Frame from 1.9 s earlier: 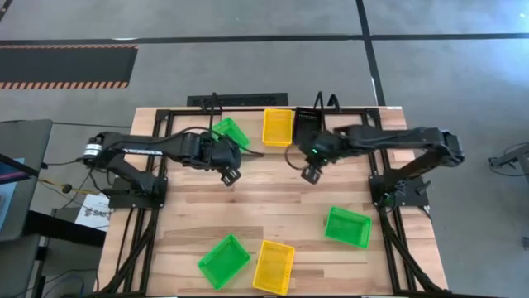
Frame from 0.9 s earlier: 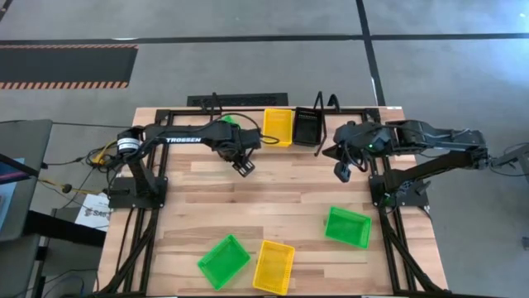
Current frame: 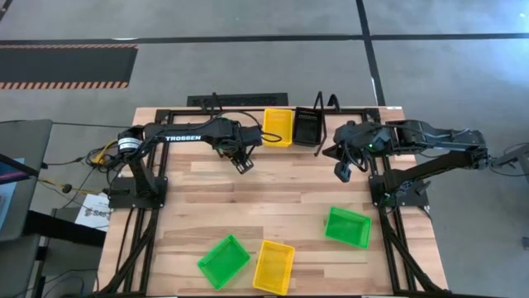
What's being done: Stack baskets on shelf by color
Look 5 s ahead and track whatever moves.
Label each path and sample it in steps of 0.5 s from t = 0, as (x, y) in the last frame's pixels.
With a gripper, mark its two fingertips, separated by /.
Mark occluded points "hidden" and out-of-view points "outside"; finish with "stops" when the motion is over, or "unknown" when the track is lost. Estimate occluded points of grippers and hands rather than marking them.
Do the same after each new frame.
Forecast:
green plastic basket: (227, 132) (231, 135) (246, 131) (244, 130) (242, 130) (240, 129) (240, 127) (241, 132) stops
robot's left gripper: (234, 150)/(238, 156) (235, 155)/(238, 161) (247, 149)/(247, 149) (238, 144)/(238, 144) (240, 143)/(240, 143) (235, 149)/(235, 149) (234, 149)/(234, 149) (236, 147)/(236, 148) (235, 146)/(236, 150) (234, 131)/(236, 137) (241, 137)/(243, 140)
robot's right gripper: (322, 154)/(322, 154) (321, 157)/(321, 156) (320, 156)/(320, 156) (319, 155)/(319, 155) (319, 155)/(319, 155) (319, 158)/(319, 158) (319, 160)/(319, 160) (319, 160)/(319, 160) (320, 160)/(320, 160) (319, 160)/(319, 159) (295, 159)/(295, 159)

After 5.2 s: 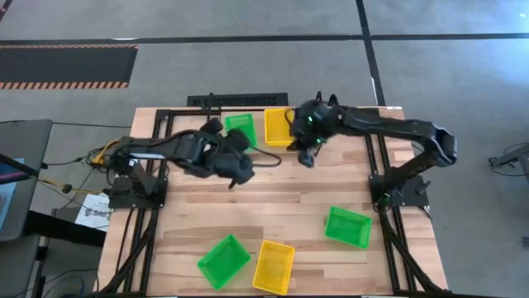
robot's right gripper: (286, 150)/(286, 150) (268, 148)/(268, 148) (269, 129)/(269, 129) (272, 137)/(272, 137) (263, 143)/(263, 143) (265, 141)/(265, 141) (294, 129)/(294, 129) (295, 139)/(295, 139) (291, 145)/(291, 145) (297, 139)/(297, 139) (272, 136)/(272, 136)

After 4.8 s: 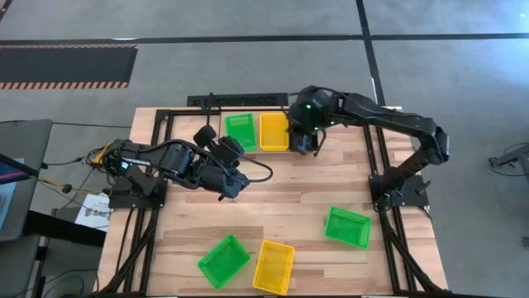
robot's right gripper: (286, 131)/(286, 131) (255, 158)/(255, 158) (237, 162)/(237, 162) (231, 162)/(231, 162) (234, 163)/(234, 163) (234, 160)/(234, 160) (230, 159)/(230, 159) (231, 147)/(231, 147) (228, 146)/(228, 146) (243, 131)/(243, 131) (240, 135)/(240, 135)

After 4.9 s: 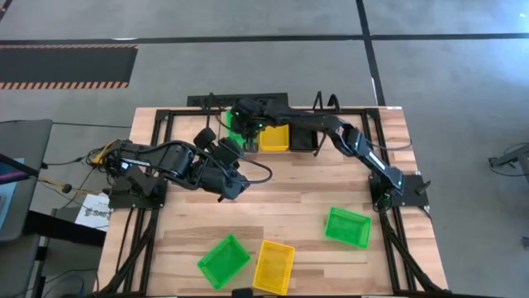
robot's left gripper: (239, 153)/(239, 153) (239, 153)/(239, 153) (239, 156)/(239, 156) (239, 156)/(239, 156) (239, 155)/(239, 155) (239, 164)/(239, 164) (210, 202)/(210, 202) (216, 226)/(216, 226) (212, 233)/(215, 236) (220, 246)/(225, 249) (218, 247)/(223, 250)
robot's right gripper: (241, 134)/(241, 134) (236, 142)/(236, 142) (232, 138)/(232, 138) (238, 137)/(238, 137) (235, 143)/(235, 143) (268, 136)/(268, 136) (313, 117)/(313, 117) (323, 120)/(323, 120) (310, 126)/(310, 126) stops

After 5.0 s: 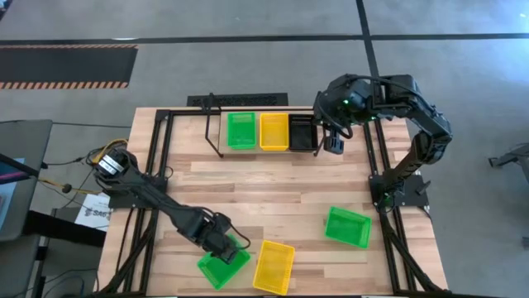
green plastic basket: (224, 262) (222, 258) (222, 258) (222, 258) (222, 258) (226, 256) (231, 252) (236, 188) (244, 138) (246, 126) (244, 124)
robot's left gripper: (218, 247)/(223, 250) (221, 245)/(226, 249) (218, 241)/(221, 244) (215, 237)/(219, 241) (216, 240)/(221, 244) (216, 240)/(221, 244) (225, 236)/(225, 236) (224, 175)/(224, 175) (229, 124)/(229, 124) (233, 117)/(233, 117) (231, 116)/(231, 116)
robot's right gripper: (312, 125)/(312, 125) (312, 125)/(312, 125) (312, 125)/(312, 125) (312, 125)/(312, 125) (312, 125)/(312, 125) (312, 125)/(312, 125) (312, 125)/(312, 125) (319, 103)/(319, 103) (331, 83)/(331, 83) (353, 59)/(353, 59) (359, 47)/(359, 47)

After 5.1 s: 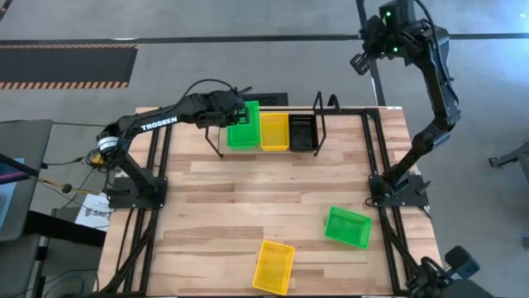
green plastic basket: (243, 123) (242, 126) (242, 128) (241, 129) (240, 130) stops
robot's left gripper: (230, 118)/(230, 118) (227, 121)/(227, 121) (227, 122)/(227, 122) (228, 120)/(228, 120) (227, 119)/(227, 119) (233, 126)/(233, 126) (236, 117)/(240, 118) (236, 118)/(240, 120) (233, 167)/(234, 167) (232, 165)/(232, 165) (241, 159)/(241, 159)
robot's right gripper: (361, 46)/(361, 46) (361, 46)/(361, 46) (360, 46)/(360, 46) (360, 47)/(360, 47) (354, 54)/(354, 54) (348, 56)/(348, 56) stops

